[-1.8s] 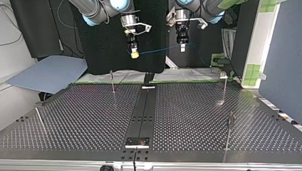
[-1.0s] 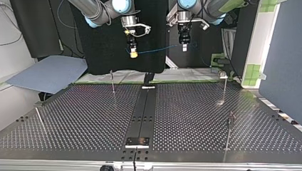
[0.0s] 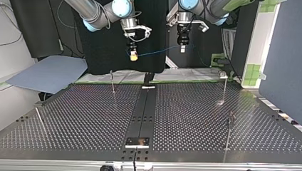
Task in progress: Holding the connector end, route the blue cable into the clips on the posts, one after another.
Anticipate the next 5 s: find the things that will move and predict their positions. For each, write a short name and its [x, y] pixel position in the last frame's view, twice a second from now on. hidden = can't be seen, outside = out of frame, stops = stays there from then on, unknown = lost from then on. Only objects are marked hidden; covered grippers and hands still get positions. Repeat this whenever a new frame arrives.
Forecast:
blue cable: [171, 48] [172, 51] [175, 56] [181, 66] [187, 77] [193, 78] [206, 84] [214, 93] [219, 99] [223, 104] [225, 107]
robot's left gripper: [182, 50] [187, 52] [190, 56] [194, 70] [204, 77] [207, 79] [218, 86] [232, 98] [239, 104] [250, 115] [251, 115]
robot's right gripper: [134, 56] [137, 65] [138, 70] [143, 74] [147, 83] [155, 89] [162, 94] [163, 98] [163, 102] [164, 102] [162, 103]

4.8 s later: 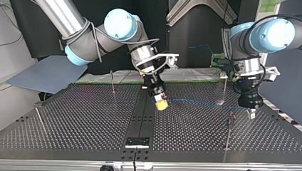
blue cable: [225, 107] [225, 108] [226, 109] [226, 111] [225, 111] [225, 110] [225, 110] [224, 115] [224, 120] stops
robot's left gripper: [251, 115] [252, 116] [253, 122] [248, 125] [248, 126] [246, 126] [244, 127] [250, 132] [248, 135] [250, 137] [249, 137]
robot's right gripper: [163, 103] [161, 103] [161, 104] [162, 103] [163, 106] [162, 105] [161, 105] [157, 114] [153, 119] [150, 123] [149, 125]

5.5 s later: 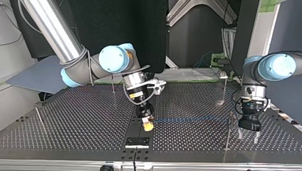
robot's left gripper: [247, 138] [252, 135] [245, 128] [240, 120] [232, 110] [229, 101] [231, 94] [221, 84] [222, 95] [238, 103] [231, 103]
robot's right gripper: [150, 123] [150, 123] [149, 123] [149, 121] [149, 121] [149, 121] [149, 120] [149, 120] [149, 118] stops

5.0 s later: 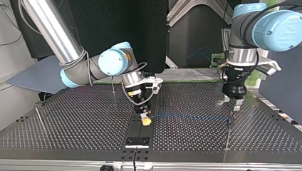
robot's left gripper: [231, 103] [232, 104] [233, 104] [233, 104] [227, 104] [220, 111] [218, 113] [213, 115] [213, 117] [207, 120] [207, 126]

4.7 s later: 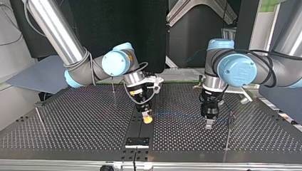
blue cable: [222, 120] [222, 121] [222, 121] [222, 121] [222, 121] [222, 121] [222, 122] [221, 122] [219, 121] [217, 120] [214, 120]
robot's left gripper: [206, 121] [206, 126] [209, 126] [210, 127] [211, 127] [211, 126] [207, 126] [206, 126] [196, 120] [184, 112] [174, 105]
robot's right gripper: [149, 116] [149, 116] [149, 116] [149, 116] [149, 115] [149, 115] [149, 115] [149, 115] [147, 111] [147, 106] [145, 102]

